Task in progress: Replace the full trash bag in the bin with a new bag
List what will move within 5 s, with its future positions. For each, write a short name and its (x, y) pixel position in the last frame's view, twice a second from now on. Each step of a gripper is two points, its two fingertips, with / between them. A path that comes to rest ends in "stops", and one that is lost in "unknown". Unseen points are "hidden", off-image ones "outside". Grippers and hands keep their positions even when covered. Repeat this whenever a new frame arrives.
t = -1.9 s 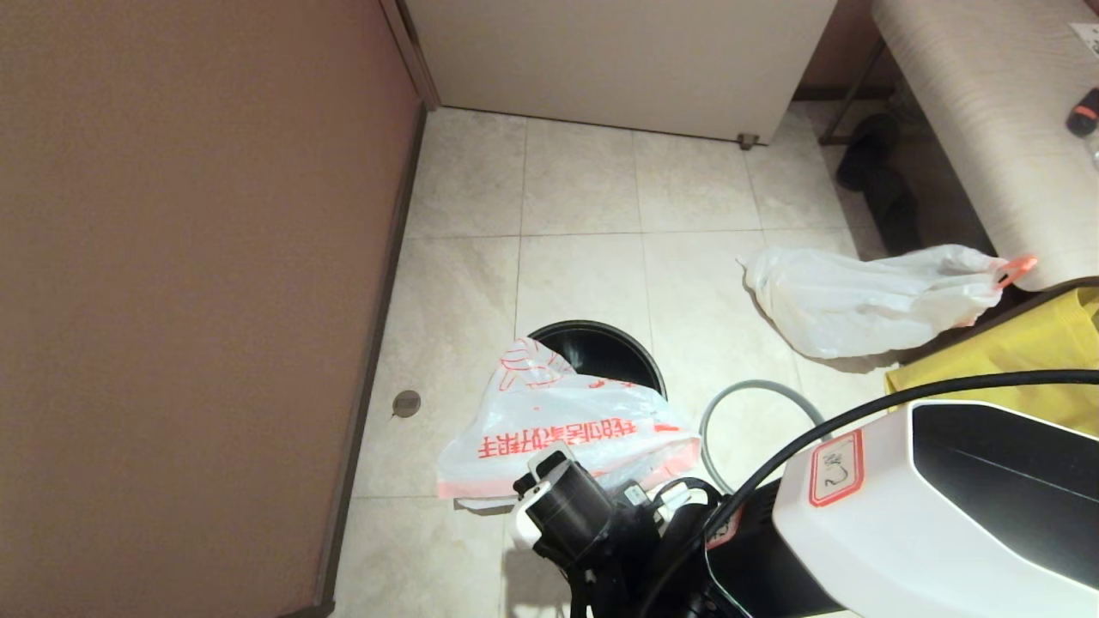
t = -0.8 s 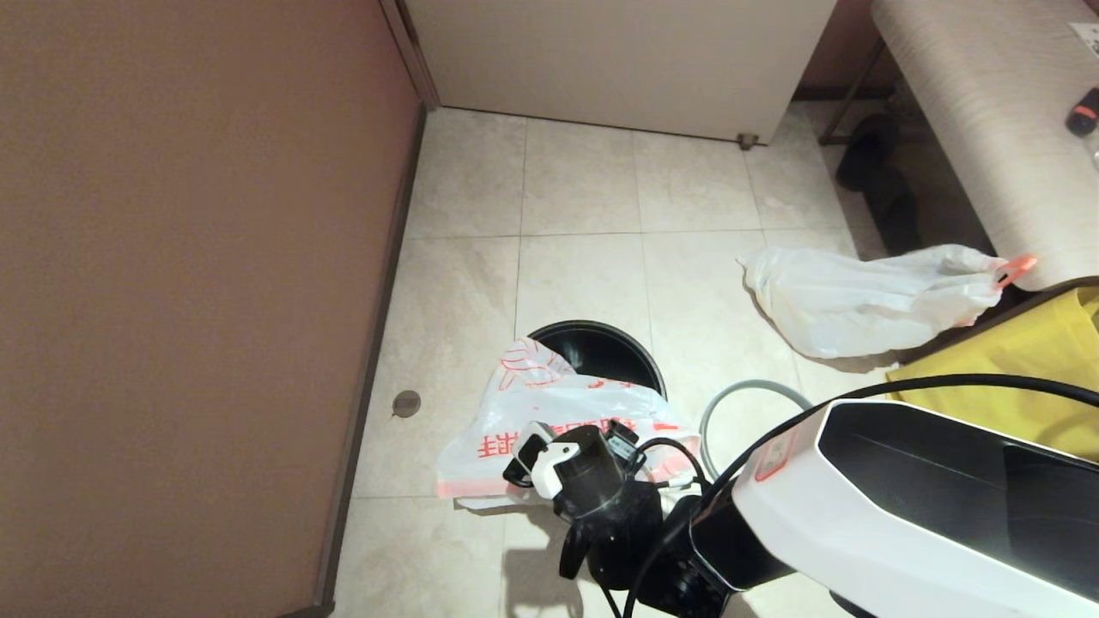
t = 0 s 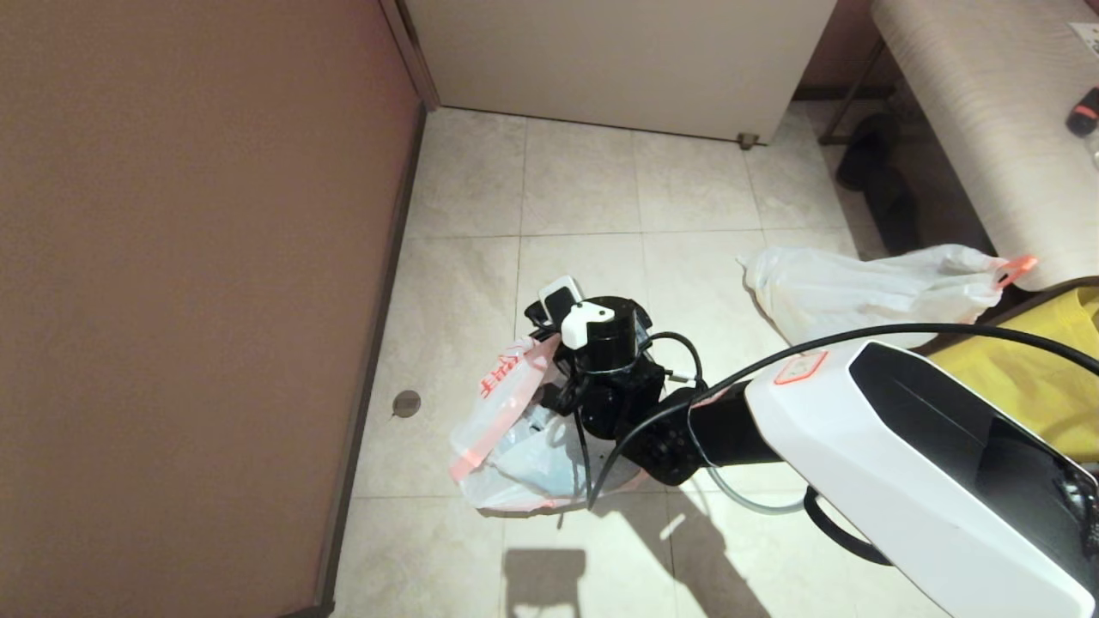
white trash bag with pink rim: (558, 433) (563, 418) (571, 410) (568, 410) (567, 410) (567, 409) (567, 409) (567, 409) (567, 408) (567, 407) (581, 376)
black trash bin: (591, 398) (591, 398) (591, 398) (591, 398) (591, 398) (591, 398) (591, 398) (591, 398) (591, 398) (591, 398) (596, 374)
robot's right gripper: (567, 337)/(630, 302) (602, 311)/(663, 285) (614, 283)/(680, 263) (611, 312)/(674, 284) (602, 364)/(667, 321) (619, 396)/(701, 371) (620, 460)/(704, 464) (577, 439)/(653, 465) (541, 441)/(613, 482) (539, 478)/(609, 514) (588, 479)/(657, 503)

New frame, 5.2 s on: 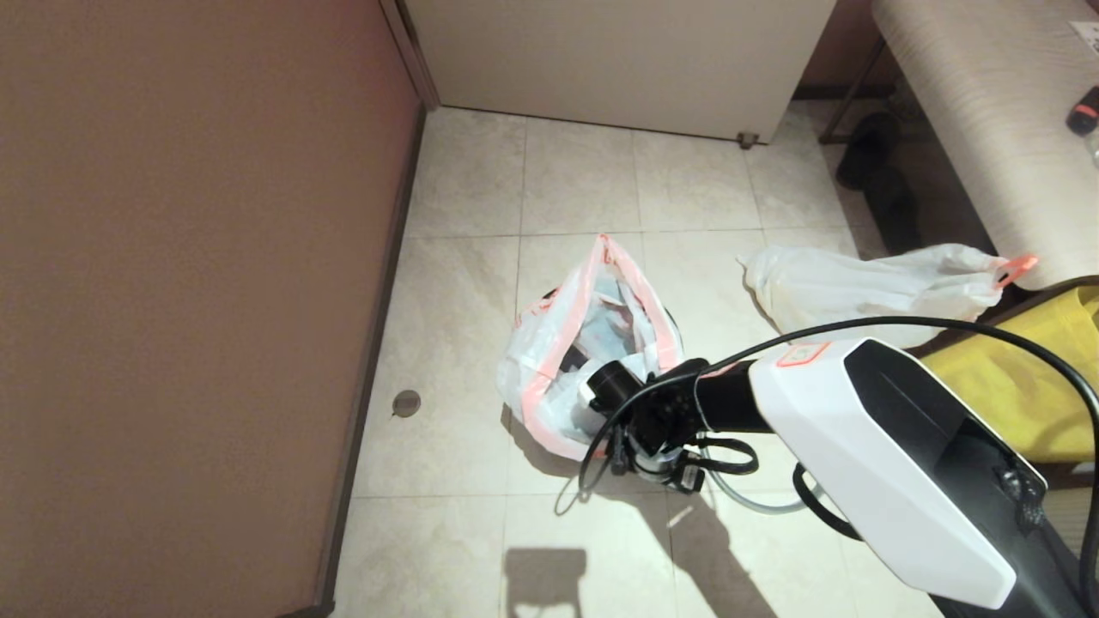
white trash bag with pink rim: (589, 357) (599, 328) (599, 326) (599, 326) (599, 326) (576, 334) (573, 388) (555, 445) (552, 474) (555, 486) (560, 477)
black trash bin: (599, 359) (598, 335) (598, 333) (598, 333) (598, 333) (571, 342) (562, 388) (545, 439) (540, 463) stops
robot's left gripper: outside outside outside outside outside outside outside outside outside outside (249, 510)/(250, 511)
robot's right gripper: (616, 457)/(683, 482) (672, 383)/(735, 411) (645, 351)/(711, 388) (609, 363)/(667, 406) (586, 364)/(636, 400) (610, 379)/(626, 388) (635, 398)/(643, 401) (619, 441)/(628, 442) (611, 476)/(620, 477) (622, 478)/(631, 479) (618, 469)/(627, 470)

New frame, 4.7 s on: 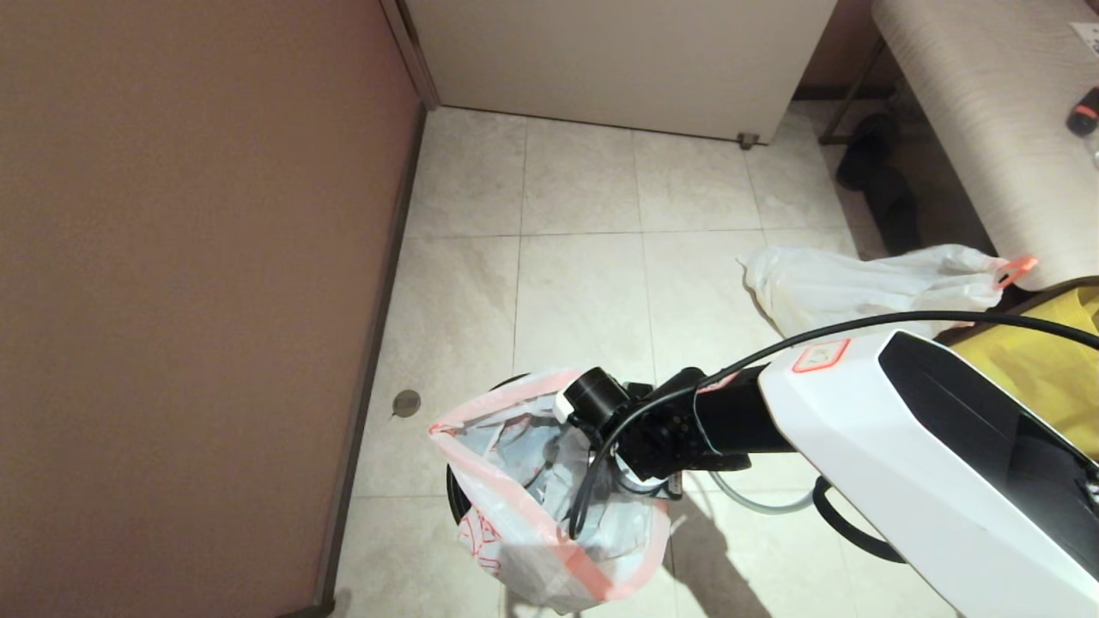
white trash bag with pink rim: (556, 486) (561, 473) (567, 471) (564, 457) (553, 442) (547, 434) (546, 436) (542, 442) (531, 455) (529, 465) (528, 476)
black trash bin: (541, 474) (544, 466) (548, 461) (545, 451) (539, 438) (532, 430) (525, 429) (520, 435) (508, 450) (510, 461) (511, 472)
robot's left gripper: outside (342, 496)/(343, 496) (429, 507)/(429, 508) (437, 536)/(437, 537) (472, 518)/(473, 518) (488, 504)/(489, 504) (485, 504)/(485, 505) (480, 517)/(480, 518) (487, 541)/(487, 541) (486, 528)/(487, 529) (485, 541)/(486, 542)
robot's right gripper: (622, 477)/(631, 478) (625, 464)/(634, 465) (634, 462)/(642, 463) (626, 451)/(635, 452) (615, 438)/(624, 439) (605, 433)/(614, 435) (604, 438)/(612, 440) (600, 448)/(608, 449) (587, 449)/(596, 451) (582, 464)/(590, 464) (582, 460)/(590, 461)

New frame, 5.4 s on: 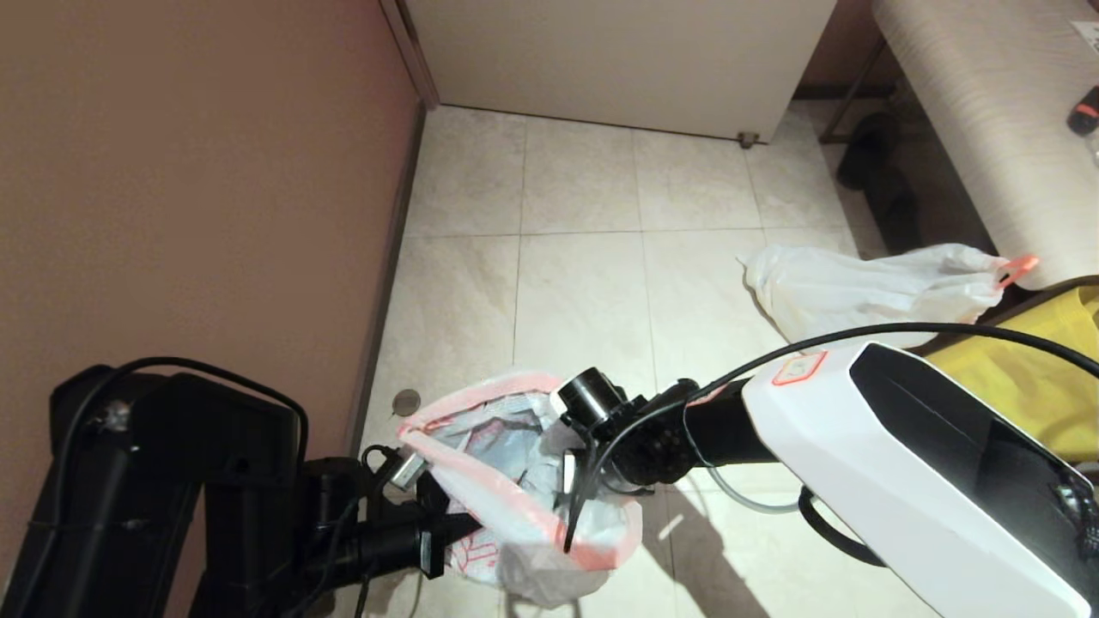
white trash bag with pink rim: (527, 484) (532, 489) (536, 493) (542, 494) (551, 488) (543, 502) (539, 511) stops
black trash bin: (512, 481) (514, 490) (517, 499) (520, 503) (524, 499) (517, 518) stops
robot's left gripper: (483, 519)/(484, 520) (490, 515)/(491, 516) (488, 506)/(489, 506) (463, 461)/(464, 462) (440, 419)/(441, 419) (447, 425)/(448, 425) (440, 489)/(441, 489) (459, 462)/(460, 463) (476, 482)/(477, 483) (437, 495)/(438, 495) (438, 480)/(439, 480)
robot's right gripper: (588, 478)/(597, 478) (588, 504)/(597, 503) (581, 494)/(591, 493) (595, 476)/(604, 475) (607, 467)/(617, 466) (592, 484)/(601, 482) (598, 486)/(607, 484) (598, 485)/(607, 483) (598, 489)/(607, 487) stops

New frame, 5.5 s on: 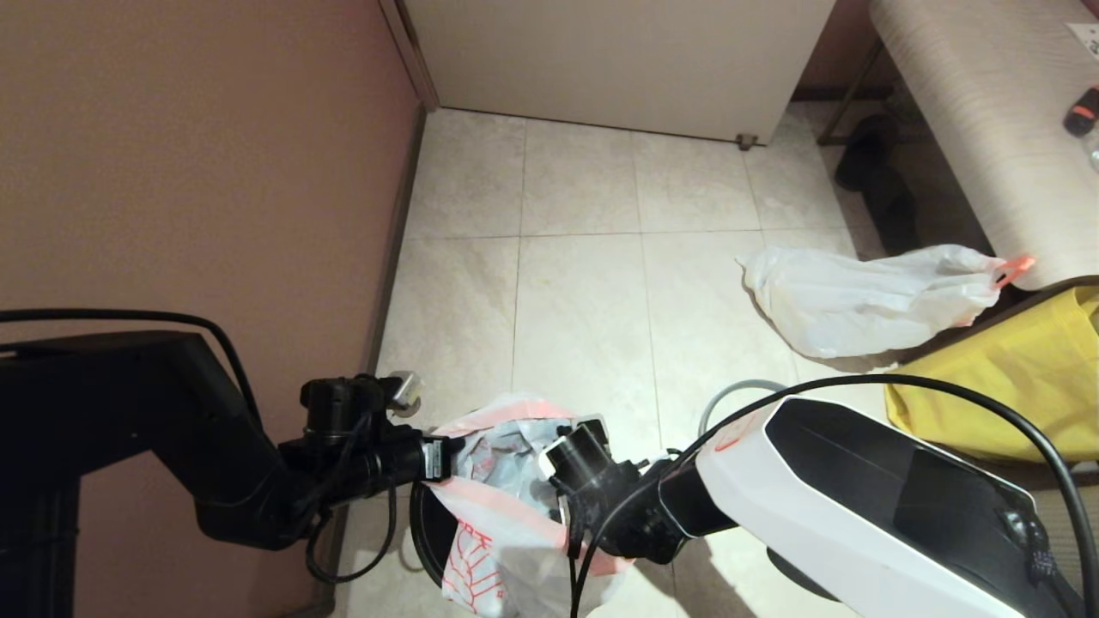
white trash bag with pink rim: (529, 513) (525, 525) (523, 527) (521, 525) (520, 524) (519, 521) (519, 519) (518, 522) (524, 517) (531, 487) (536, 429)
black trash bin: (512, 522) (504, 542) (502, 548) (503, 545) (503, 542) (501, 540) (500, 538) (499, 539) (504, 533) (512, 498) (521, 432)
robot's left gripper: (450, 440)/(451, 440) (467, 417)/(468, 417) (471, 409)/(472, 409) (464, 385)/(465, 385) (472, 417)/(473, 417) (473, 429)/(474, 429) (465, 420)/(466, 420) (467, 424)/(468, 424) (454, 431)/(455, 431) (454, 432)/(455, 432) (460, 439)/(461, 439)
robot's right gripper: (600, 500)/(608, 498) (592, 515)/(601, 512) (592, 519)/(601, 515) (596, 514)/(604, 511) (597, 516)/(606, 513) (596, 517)/(604, 514) (594, 517)/(602, 514) (594, 516)/(602, 513) (603, 491)/(611, 489) (614, 434)/(625, 433) (616, 389)/(629, 389)

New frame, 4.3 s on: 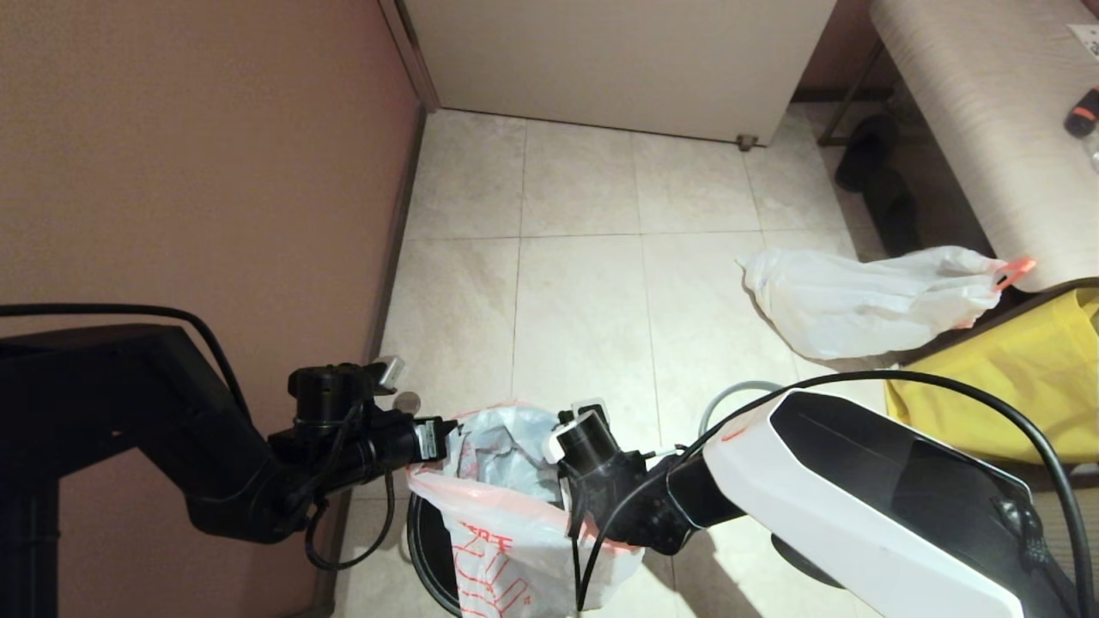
white trash bag with pink rim: (529, 513) (534, 456) (539, 399) (527, 407) (520, 412) (515, 414) (509, 421) (513, 418) (530, 404) (525, 411) (520, 419)
black trash bin: (508, 529) (517, 463) (526, 397) (515, 406) (508, 412) (503, 414) (500, 421) (503, 417) (517, 399) (515, 406) (514, 413)
robot's left gripper: (454, 430)/(455, 430) (457, 438)/(458, 438) (457, 431)/(458, 431) (443, 391)/(444, 391) (441, 404)/(457, 402) (436, 401)/(476, 389) (439, 408)/(474, 397) (455, 400)/(456, 399) (449, 437)/(450, 437) (411, 455)/(412, 455) (423, 506)/(424, 507)
robot's right gripper: (612, 461)/(620, 459) (618, 400)/(631, 399) (614, 388)/(626, 387) (605, 401)/(616, 399) (602, 404)/(613, 403) (594, 411)/(605, 409) (588, 420)/(599, 418) (592, 411)/(603, 409) (616, 385)/(627, 384) (621, 380)/(631, 379) (623, 374)/(634, 374)

